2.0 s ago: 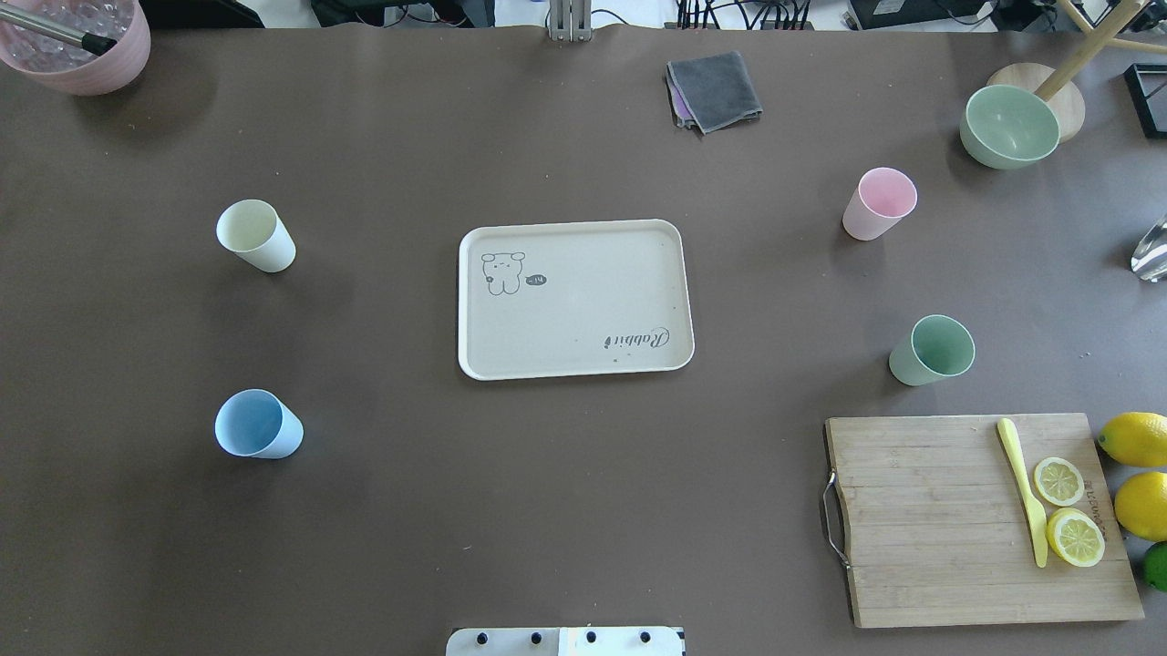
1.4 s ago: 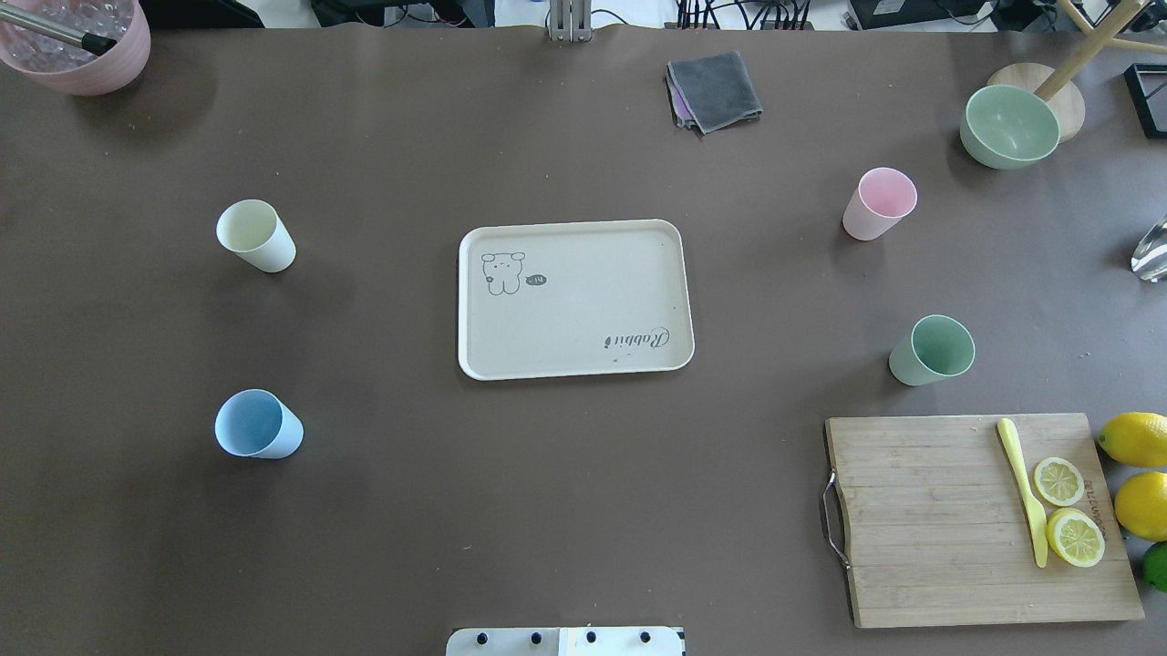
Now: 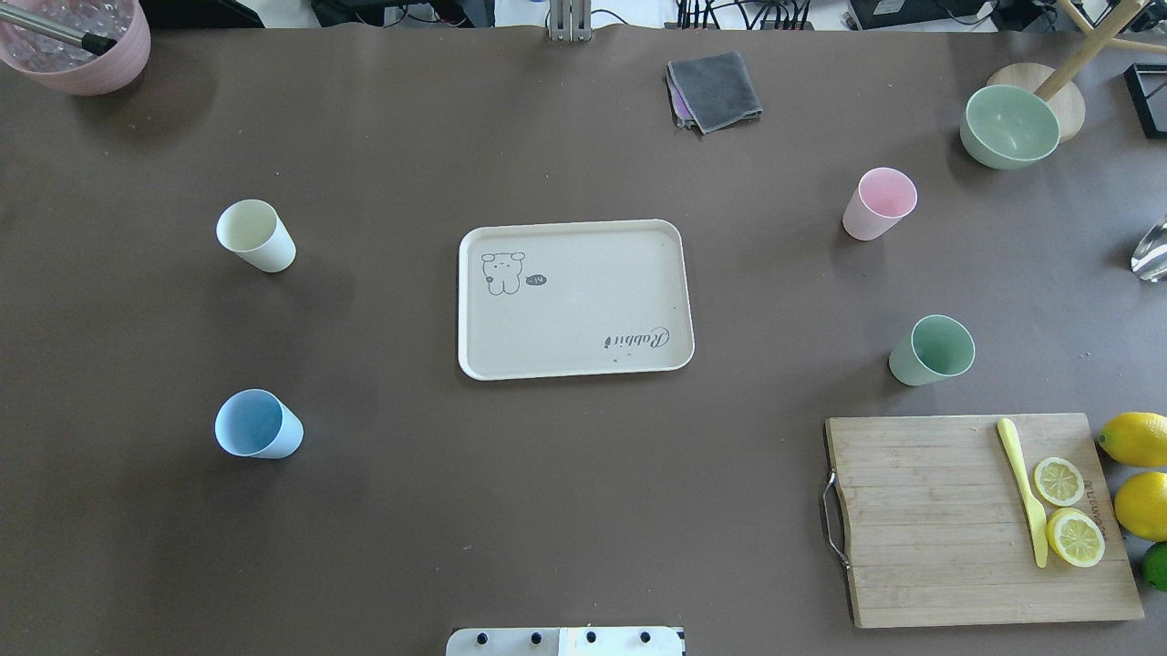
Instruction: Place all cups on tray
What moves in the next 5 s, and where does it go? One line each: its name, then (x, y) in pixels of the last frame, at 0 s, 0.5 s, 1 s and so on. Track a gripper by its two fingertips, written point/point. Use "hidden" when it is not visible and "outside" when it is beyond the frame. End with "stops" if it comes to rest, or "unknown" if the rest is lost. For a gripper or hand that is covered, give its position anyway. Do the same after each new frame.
robot's left gripper: outside outside outside outside outside outside (12, 333)/(80, 330) (59, 358)/(125, 352) (75, 361)/(140, 355) stops
robot's right gripper: outside outside outside outside outside outside (1123, 232)/outside (1008, 256)/(1079, 265) (959, 306)/(1027, 308) (940, 332)/(1007, 331) (931, 347)/(992, 344)

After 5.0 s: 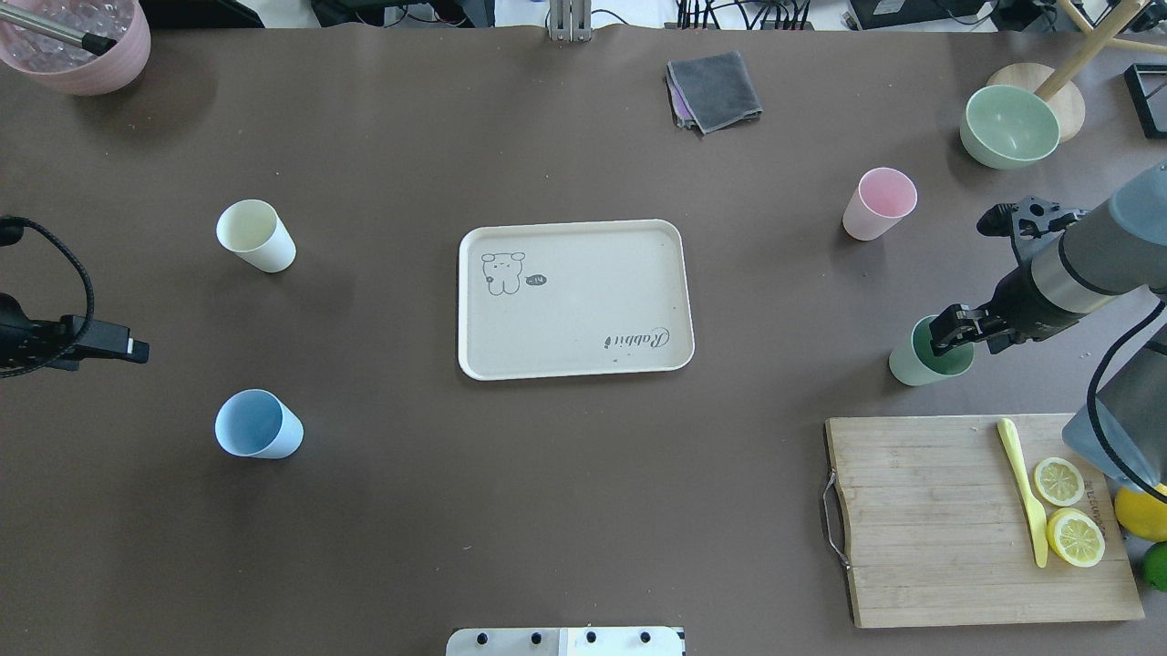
green cup: (932, 350) (930, 348) (900, 322) (832, 295) (778, 278) (741, 274) (704, 269) (685, 279) (661, 304) (649, 311) (646, 310)
blue cup: (259, 425) (259, 425) (259, 425) (259, 425) (259, 425) (259, 425) (259, 425) (266, 425) (257, 404) (269, 387) (307, 368)
robot's left gripper: (80, 360)/(144, 354) (81, 359)/(146, 352) (85, 356)/(149, 350) (130, 371)/(194, 367) (177, 393)/(240, 391) (200, 410)/(257, 411) (215, 425)/(265, 427) (243, 426)/(248, 427) (236, 405)/(238, 405) (246, 390)/(248, 389) (280, 374)/(281, 374)
robot's right gripper: (932, 348)/(990, 345) (950, 348)/(954, 348) (921, 323)/(923, 323) (856, 285)/(858, 285) (788, 283)/(791, 284) (744, 283)/(747, 283) (726, 275)/(728, 276) (710, 284)/(712, 284) (685, 307)/(687, 308) (673, 316)/(675, 316) (656, 300)/(677, 304)

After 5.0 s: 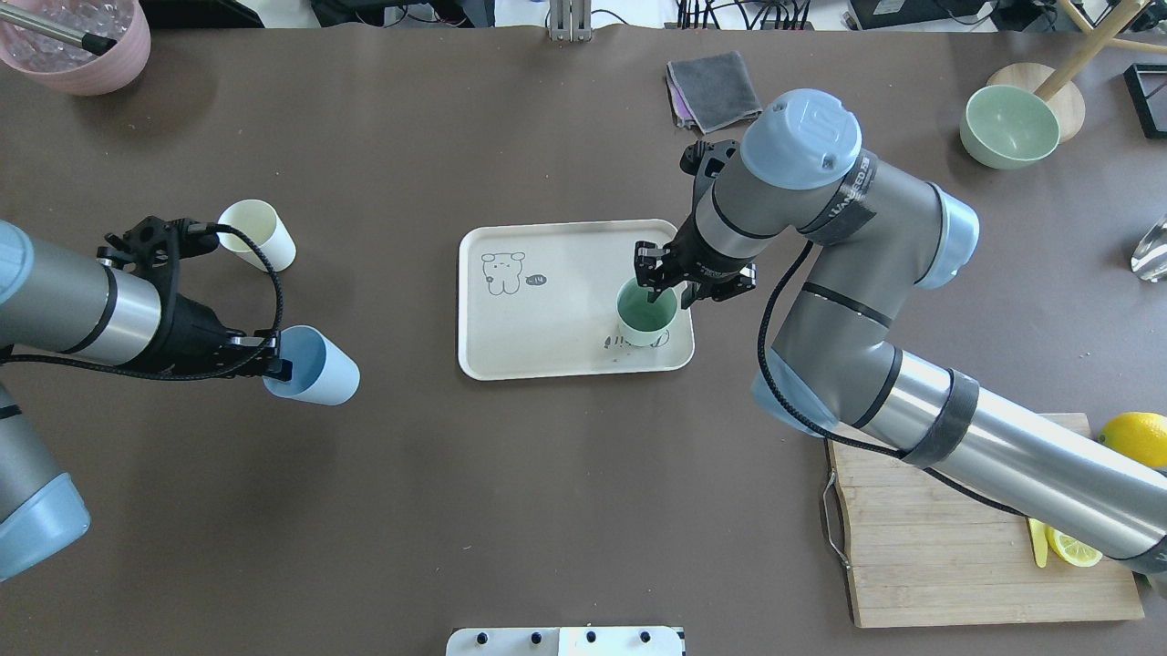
blue cup: (310, 366) (415, 349) (494, 337) (498, 330) (502, 324) (505, 319) stops
robot's left gripper: (286, 372)/(288, 371) (394, 357)/(396, 357) (471, 343)/(473, 342) (478, 330)/(480, 329) (480, 323)/(482, 322) (479, 324)/(481, 323) (480, 325)/(482, 324) (485, 322)/(487, 322) (462, 322)/(510, 315) (449, 309)/(517, 298) (438, 292)/(508, 279)
robot's right gripper: (655, 296)/(679, 300) (669, 228)/(739, 247) (756, 173)/(827, 186) (867, 148)/(938, 155) (907, 161)/(975, 163) (905, 177)/(971, 176) (903, 180)/(969, 179) (901, 181)/(966, 180) (894, 194)/(957, 191) (897, 210)/(932, 208) (895, 192)/(899, 191)

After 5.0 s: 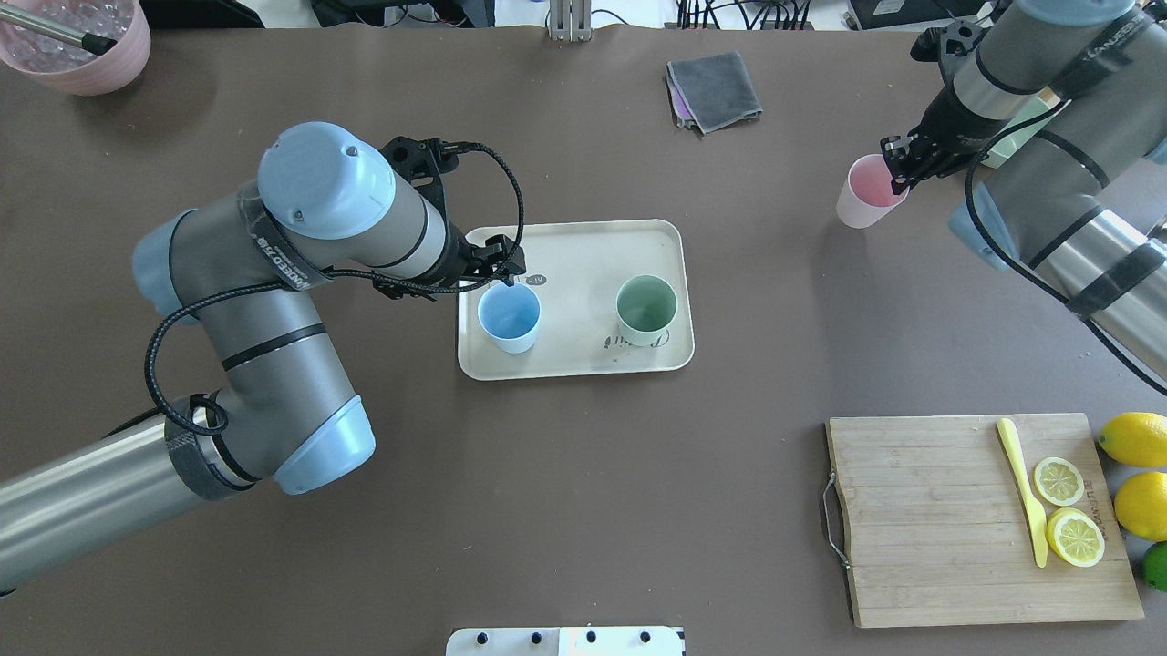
pink cup: (873, 190) (819, 174) (765, 158) (701, 162) (657, 184) (643, 204) (639, 224) (635, 244) stops
cream cup: hidden hidden (255, 235) (255, 235) (255, 235) (257, 234) (261, 232) (264, 230) (267, 210) (329, 212) (437, 230)
robot's left gripper: (436, 290)/(507, 277) (368, 251)/(440, 245) (228, 171)/(301, 183) (182, 179)/(247, 195) (177, 195)/(240, 207) (196, 217)/(251, 227) (223, 233)/(256, 239) (246, 229)/(248, 229) (241, 211)/(243, 211) (277, 196)/(279, 196) (410, 232)/(412, 232)
robot's right gripper: (896, 188)/(899, 188) (877, 154)/(880, 155) (802, 152)/(805, 153) (727, 168)/(729, 169) (681, 186)/(683, 187) (667, 207)/(669, 207) (665, 223)/(668, 223) (661, 246)/(664, 247) (661, 249)/(664, 250) (643, 212)/(687, 221) (681, 171)/(749, 186)

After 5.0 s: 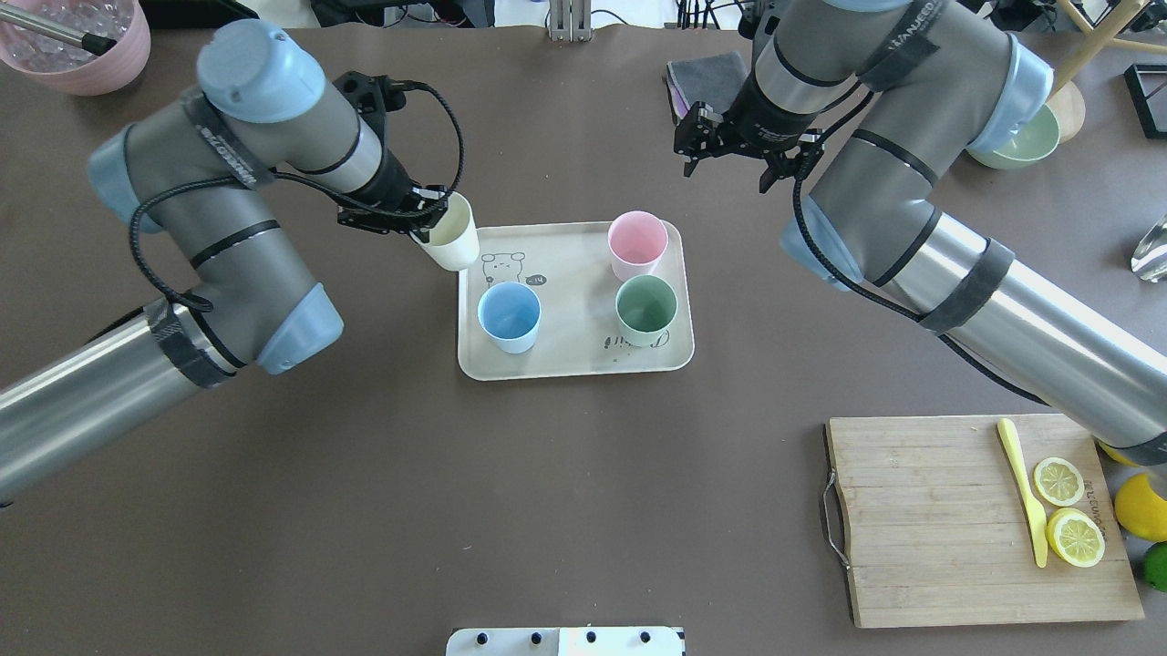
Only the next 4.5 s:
cream cup: (445, 231) (505, 245) (507, 254) stops
robot's left gripper: (420, 234)/(422, 234) (482, 250)/(484, 250) (485, 260)/(489, 259) (426, 221)/(482, 216) (224, 150)/(293, 164) (32, 158)/(108, 171) outside outside outside outside
robot's right gripper: (688, 171)/(757, 186) (780, 179)/(848, 188) (836, 191)/(903, 196) (904, 209)/(972, 211) (1055, 248)/(1123, 247) outside outside outside stops

